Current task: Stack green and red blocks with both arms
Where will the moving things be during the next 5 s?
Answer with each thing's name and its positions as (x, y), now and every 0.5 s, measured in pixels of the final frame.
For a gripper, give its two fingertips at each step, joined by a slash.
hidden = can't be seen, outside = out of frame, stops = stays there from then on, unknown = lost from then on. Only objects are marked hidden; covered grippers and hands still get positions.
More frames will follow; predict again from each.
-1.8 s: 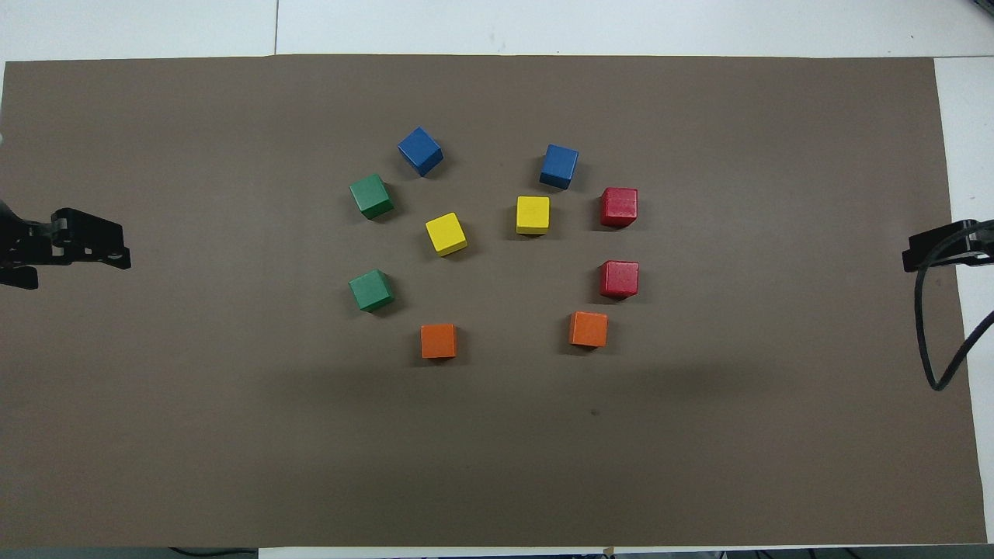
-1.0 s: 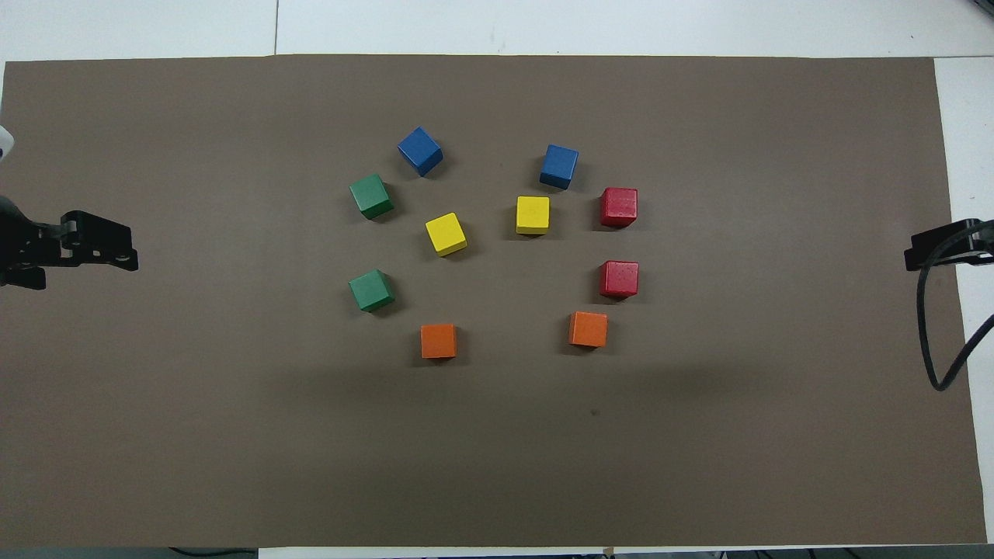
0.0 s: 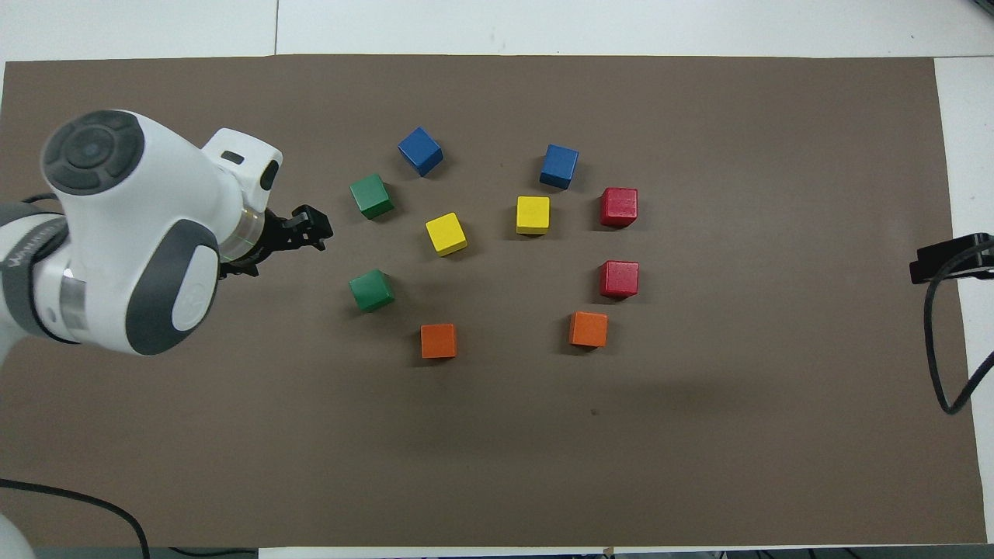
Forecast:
green block: (371, 290) (371, 290) (371, 290) (369, 290) (296, 274) (212, 263) (167, 259) (181, 260) (189, 262) stops
robot's left gripper: (317, 241)/(256, 266) (378, 262)/(325, 288) (395, 275)/(347, 301) (394, 275)/(350, 299) (354, 269)/(324, 283) (211, 253)/(177, 258) (187, 252)/(154, 252) (197, 251)/(165, 254) (204, 257)/(172, 261) (205, 257)/(173, 261) (201, 219)/(143, 228)
robot's right gripper: outside/(919, 273) (905, 286)/(820, 287) (754, 293)/(682, 286) (677, 286)/(617, 274) (656, 289)/(600, 281) (654, 296)/(599, 290) (656, 291)/(602, 286) (656, 290)/(602, 284) (653, 287)/(604, 282) (639, 289)/(607, 285) (640, 287)/(610, 283)

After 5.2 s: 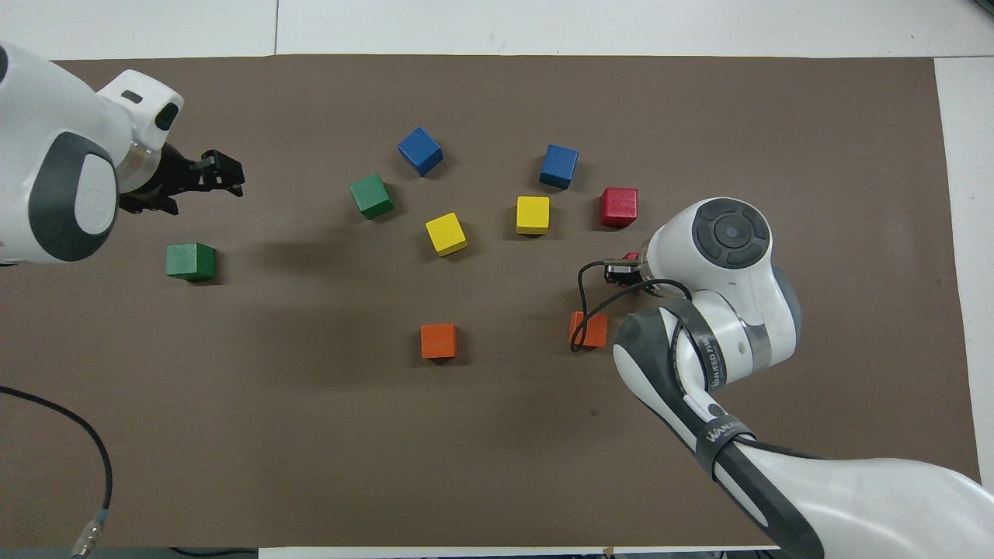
green block: (371, 196) (371, 196) (371, 196) (371, 196) (371, 196) (371, 196) (371, 199) (370, 199) (321, 203) (205, 229) (134, 262)
red block: (640, 270) (714, 246) (727, 247) (720, 252) (718, 254) (722, 255) (722, 255) (722, 255) hidden hidden hidden
robot's left gripper: (233, 188)/(173, 205) (340, 159)/(287, 185) (381, 162)/(330, 187) (388, 176)/(340, 199) (392, 189)/(344, 212) (389, 181)/(342, 205) (387, 177)/(344, 200) (384, 179)/(349, 198) (346, 178)/(318, 194) (211, 220)/(174, 229) (151, 251)/(115, 253)
robot's right gripper: (657, 282)/(625, 279) (735, 255)/(701, 260) (745, 258)/(713, 263) (738, 260)/(707, 265) (736, 259)/(705, 263) (745, 260)/(709, 264) (757, 259)/(702, 265) (751, 250)/(692, 251) (680, 230)/(619, 222) (656, 216)/(600, 207) (663, 210)/(607, 204)

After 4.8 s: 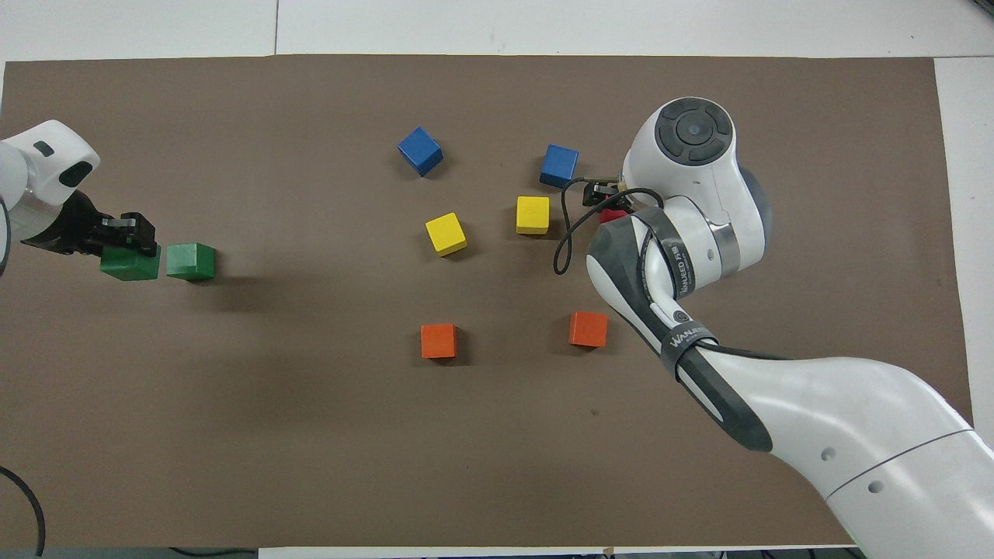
green block: (129, 262) (144, 261) (156, 260) (162, 259) (165, 257) stops
red block: (618, 206) (618, 206) (618, 206) (618, 206) (618, 206) (618, 206) hidden (736, 238) (744, 249) stops
robot's left gripper: (147, 248)/(110, 251) (160, 247)/(125, 249) (173, 250)/(139, 253) (176, 246)/(142, 249) (180, 244)/(147, 247) (182, 244)/(149, 247) (187, 246)/(146, 249) (192, 245)/(134, 250) (141, 248)/(73, 254) (99, 277)/(21, 284) (80, 274)/outside
robot's right gripper: (660, 212)/(605, 206) (658, 208)/(603, 202) (651, 202)/(597, 196) (647, 207)/(597, 202) (641, 210)/(602, 206) (641, 214)/(610, 212) (711, 211)/(676, 219) (748, 241)/(716, 253) (759, 249)/(728, 262) stops

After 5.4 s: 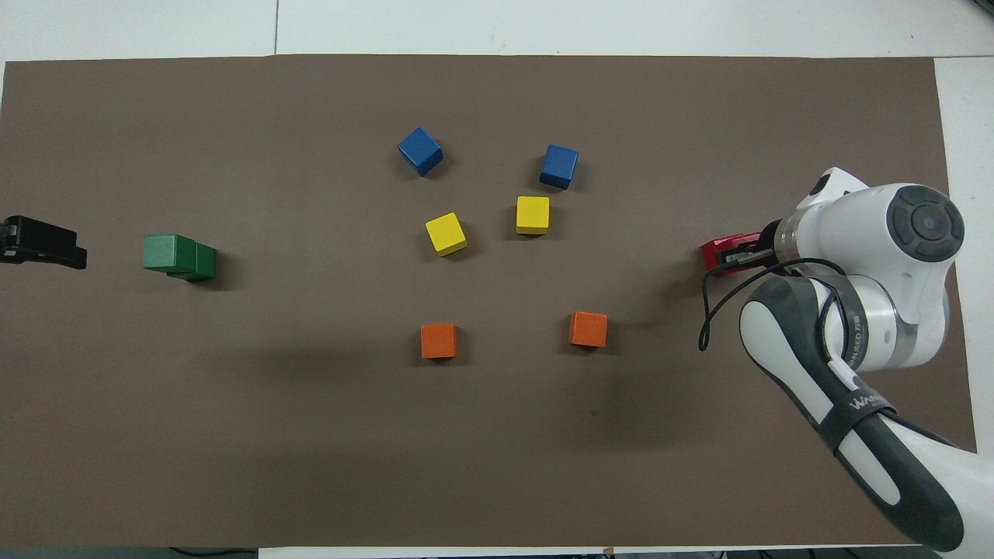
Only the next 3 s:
robot's left gripper: (75, 258)/outside (90, 248)/(6, 252) (90, 263)/(6, 267) (91, 273)/(7, 277) (103, 272)/(19, 274) (104, 268)/(20, 270) (108, 258)/(24, 263)
robot's right gripper: (756, 250)/(725, 257) (771, 247)/(716, 257) (794, 216)/(733, 222) (875, 187)/(801, 192) (978, 250)/(890, 251) (980, 257)/(893, 257) (980, 259)/(893, 258)

